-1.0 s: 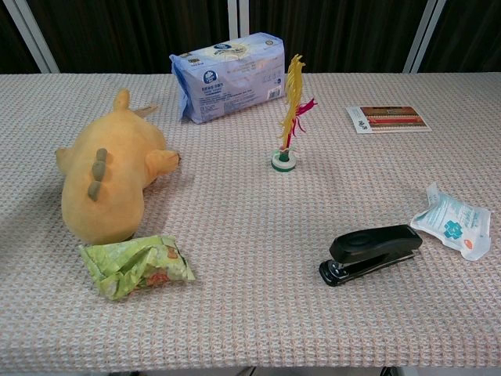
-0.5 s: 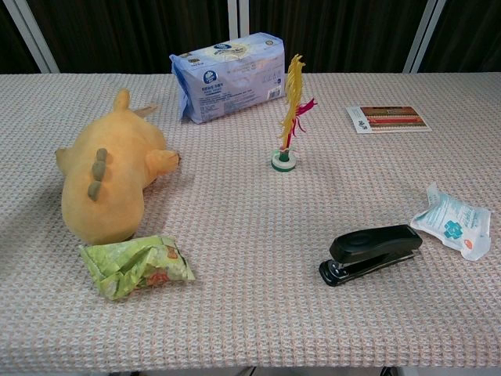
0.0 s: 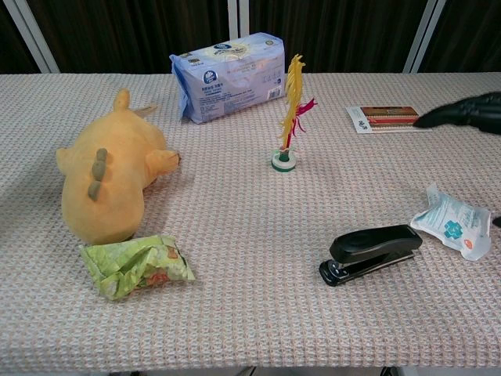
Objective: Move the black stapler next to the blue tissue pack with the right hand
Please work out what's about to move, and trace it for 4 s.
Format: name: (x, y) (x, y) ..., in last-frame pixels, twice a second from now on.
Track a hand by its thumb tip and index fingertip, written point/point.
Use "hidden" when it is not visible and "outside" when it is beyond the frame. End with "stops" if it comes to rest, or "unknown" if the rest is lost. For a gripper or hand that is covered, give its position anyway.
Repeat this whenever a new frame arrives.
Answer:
black stapler: (370, 254) (370, 254) (370, 254) (374, 248) (378, 156) (335, 107) (275, 114) (277, 123) (277, 123)
right robot hand: (493, 222)/(414, 124) (441, 305)/(355, 222) (392, 288)/(352, 238) (381, 263)/(372, 237) (376, 170)/(377, 145) (335, 119)/(333, 96) (278, 123)/(267, 93) (333, 122)/(304, 64) (496, 115)/(499, 61)

